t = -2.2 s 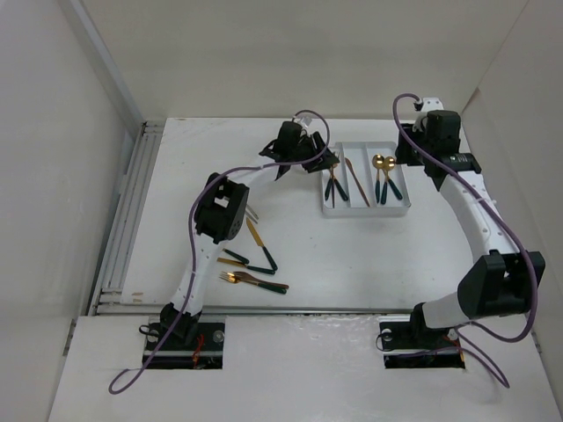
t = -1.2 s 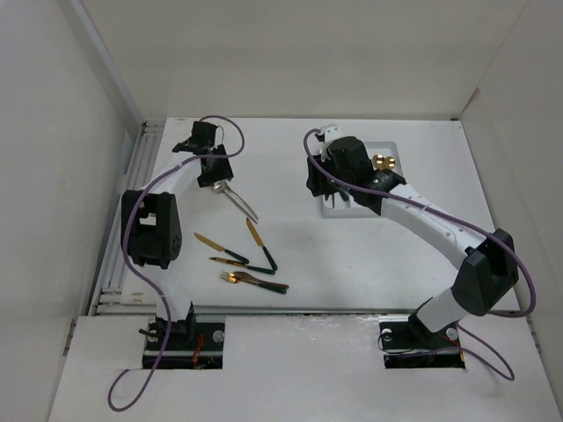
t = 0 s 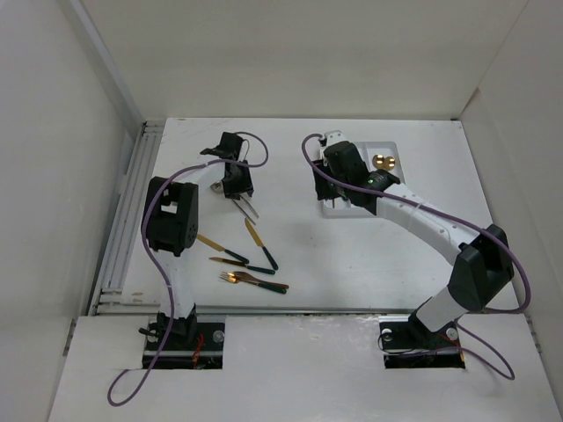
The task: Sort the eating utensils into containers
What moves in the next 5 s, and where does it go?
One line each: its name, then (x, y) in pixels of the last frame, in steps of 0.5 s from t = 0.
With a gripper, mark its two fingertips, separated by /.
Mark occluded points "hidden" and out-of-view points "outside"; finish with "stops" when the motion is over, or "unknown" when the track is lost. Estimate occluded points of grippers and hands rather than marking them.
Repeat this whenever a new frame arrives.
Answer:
silver fork: (242, 197) (248, 188) (265, 178) (303, 162) (333, 157) (334, 173) (331, 181) stops
robot's left gripper: (241, 198)/(250, 196) (248, 189)/(249, 189) (264, 185)/(265, 185) (315, 152)/(316, 152) (338, 162)/(339, 161) (333, 170)/(337, 167) (326, 168)/(335, 162) (243, 140)/(259, 138) (134, 176)/(149, 166) (123, 175)/(139, 163) (116, 177)/(131, 164)
robot's right gripper: (317, 188)/(330, 184) (322, 185)/(336, 181) (335, 171)/(350, 167) (361, 157)/(376, 156) (370, 155)/(387, 154) (376, 159)/(393, 158) (379, 155)/(396, 153) (329, 173)/(350, 164) (260, 251)/(273, 238) (265, 256)/(274, 248) (269, 246)/(269, 246)

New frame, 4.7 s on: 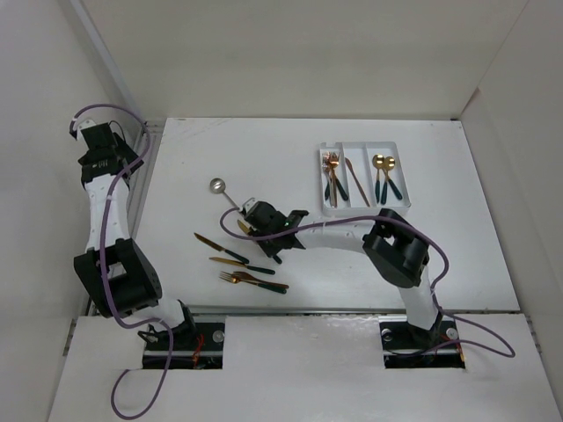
silver spoon: (230, 202) (230, 202) (230, 202) (230, 202) (235, 200) (238, 197) (239, 197) (240, 197) (250, 182) (261, 168) (265, 164)
gold knife with green handle: (259, 242) (260, 230) (322, 166) (345, 167) (351, 171) (351, 176) stops
robot's left gripper: (116, 176)/(132, 164) (117, 176)/(133, 163) (126, 173)/(141, 161) (207, 182)/(222, 175) (234, 202)/(250, 196) (237, 198)/(254, 191) (226, 196)/(239, 193) (239, 195)/(240, 194) (251, 189)/(253, 189) (265, 157)/(266, 156) (266, 158)/(268, 157)
robot's right gripper: (268, 249)/(268, 249) (273, 241)/(273, 241) (310, 177)/(310, 177) (353, 173)/(353, 173) (354, 176)/(354, 176) (352, 182)/(366, 181) (356, 166)/(371, 166) (360, 164)/(376, 163) (353, 168)/(367, 166) (264, 170)/(279, 167) (260, 173)/(270, 173)

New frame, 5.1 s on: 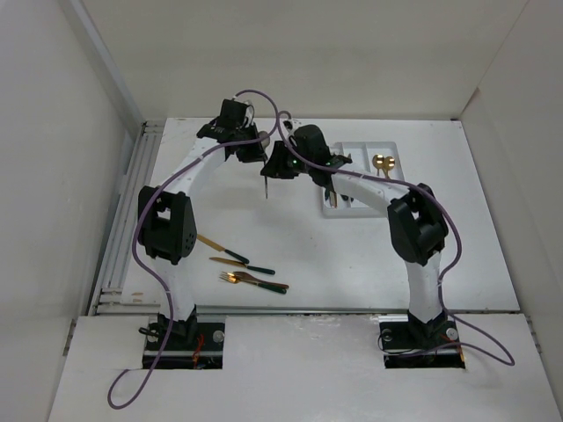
silver spoon: (265, 164) (277, 160) (319, 162) (381, 168) (377, 177) stops
gold knife with green handle: (222, 248) (222, 248) (222, 248) (222, 248) (222, 248) (222, 248) (222, 248) (222, 248) (222, 248) (218, 250) (253, 201)
robot's left gripper: (266, 158)/(268, 158) (265, 158)/(271, 156) (247, 140)/(274, 132) (222, 148)/(251, 141) (210, 154)/(239, 147) (158, 151)/(190, 139) (97, 164)/(130, 142) (101, 169)/(134, 148) stops
robot's right gripper: (261, 173)/(265, 173) (264, 173)/(264, 173) (353, 145)/(354, 145) (382, 176)/(386, 177) (383, 173)/(394, 174) (276, 221)/(285, 212) (227, 249)/(233, 241) (223, 253)/(228, 246) (226, 252)/(232, 244) (227, 255)/(227, 254) (252, 220)/(252, 220)

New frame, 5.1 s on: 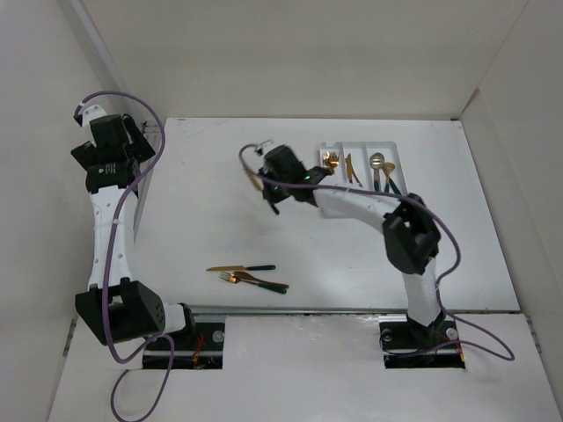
gold knife with green handle: (261, 189) (335, 155) (352, 173) stops
gold knife with green handle: (241, 268) (241, 268) (241, 268) (241, 268) (241, 268) (241, 267) (241, 261) (255, 233) (314, 155) (341, 165) (364, 174)
robot's left gripper: (105, 170)/(138, 150) (107, 170)/(139, 150) (113, 173)/(145, 154) (117, 175)/(149, 157) stops
robot's right gripper: (266, 196)/(266, 196) (347, 167)/(347, 167) (350, 175)/(362, 175) (278, 218)/(288, 205) (263, 264)/(267, 251) (261, 268)/(264, 254) (253, 262)/(256, 253) (255, 251)/(255, 250) (331, 153)/(332, 153) (356, 178)/(358, 178) (356, 174)/(368, 174)

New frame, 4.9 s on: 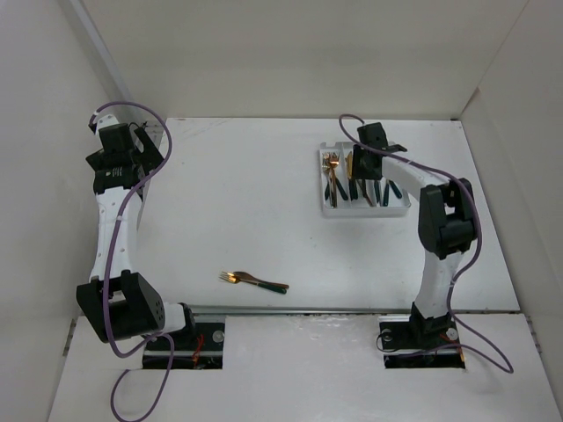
brown wooden fork: (258, 280) (258, 280) (257, 279) (254, 278) (261, 277) (265, 279) (263, 281) (269, 268) (274, 237) (326, 154) (330, 176)
robot's right gripper: (357, 176)/(368, 177) (271, 237)/(278, 228) (258, 280)/(263, 272) (253, 276)/(260, 267) (259, 277)/(267, 267) (272, 282)/(278, 271) (280, 291)/(286, 281) (282, 283)/(282, 283) (274, 254)/(274, 254) (324, 167)/(324, 167) (327, 181)/(338, 180)

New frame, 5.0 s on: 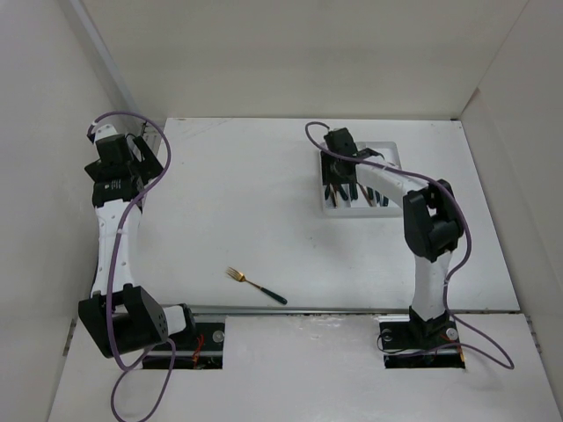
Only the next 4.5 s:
gold fork with green handle: (257, 286) (257, 286) (257, 286) (266, 260) (293, 193) (323, 176) (337, 180) stops
robot's right gripper: (326, 181)/(338, 180) (266, 266)/(282, 245) (266, 307)/(279, 285) (269, 291)/(269, 291) (287, 215)/(288, 215) (333, 179)/(335, 179) (334, 167)/(351, 167) (454, 148)/(483, 162) (473, 159)/(506, 180) (477, 160)/(507, 184)

